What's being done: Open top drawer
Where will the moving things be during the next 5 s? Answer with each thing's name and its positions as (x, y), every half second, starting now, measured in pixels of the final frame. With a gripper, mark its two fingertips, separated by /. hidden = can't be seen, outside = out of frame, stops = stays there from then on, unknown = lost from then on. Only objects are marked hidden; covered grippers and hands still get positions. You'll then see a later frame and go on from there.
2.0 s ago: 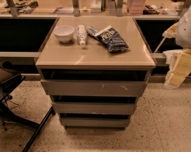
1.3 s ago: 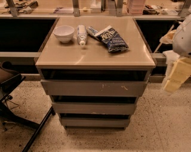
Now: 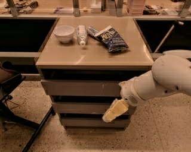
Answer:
robot gripper: (120, 84)/(105, 120) (117, 83)/(102, 119) (110, 80)/(93, 115) (111, 75)/(93, 110) (118, 72)/(99, 106) (126, 69)/(108, 101) (131, 68)/(114, 100) (134, 78)/(115, 106) (134, 77)/(114, 103) (133, 73)/(113, 98) (132, 72)/(112, 96)

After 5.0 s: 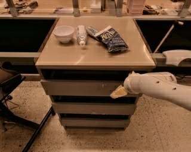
gray drawer: (94, 83) (94, 83) (94, 83) (94, 83) (94, 83) (94, 84) (93, 84) (93, 85) (93, 85) (92, 86) (92, 88)
robot gripper: (132, 72)/(112, 96) (131, 72)/(112, 96) (131, 72)/(112, 96) (128, 75)/(111, 99) (127, 76)/(112, 97) (125, 78)/(114, 94) (123, 80)/(115, 91) (122, 80)/(115, 91) (121, 82)/(115, 91) (120, 83)/(115, 92) (121, 87)/(115, 95)

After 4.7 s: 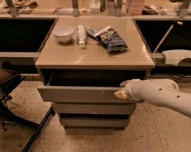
gray drawer: (92, 87) (92, 88) (91, 89) (91, 90) (91, 91) (90, 92) (90, 93) (90, 94) (90, 95) (89, 96) (89, 96)
robot gripper: (120, 85)/(115, 94) (121, 87)/(116, 96) (121, 90)/(116, 98) (122, 91)/(116, 99) (122, 93)/(116, 102) (123, 95)/(117, 103) (123, 96)/(117, 105) (124, 98)/(117, 107) (124, 99)/(118, 109) (125, 101)/(118, 110) (125, 103)/(118, 112)

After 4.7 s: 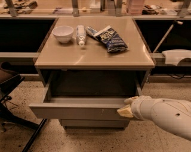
gray drawer: (89, 96) (89, 97) (89, 97) (89, 98) (89, 99) (89, 99) (88, 100) (88, 101) (87, 103) stops
robot gripper: (125, 102)/(118, 111) (125, 103)/(119, 113) (126, 105)/(119, 115) (127, 106)/(120, 116) (127, 107)/(120, 117) (128, 109)/(121, 118) (128, 110)/(121, 120) (129, 112)/(121, 121) (129, 114)/(121, 124) (129, 115)/(121, 126) (130, 117)/(122, 127)

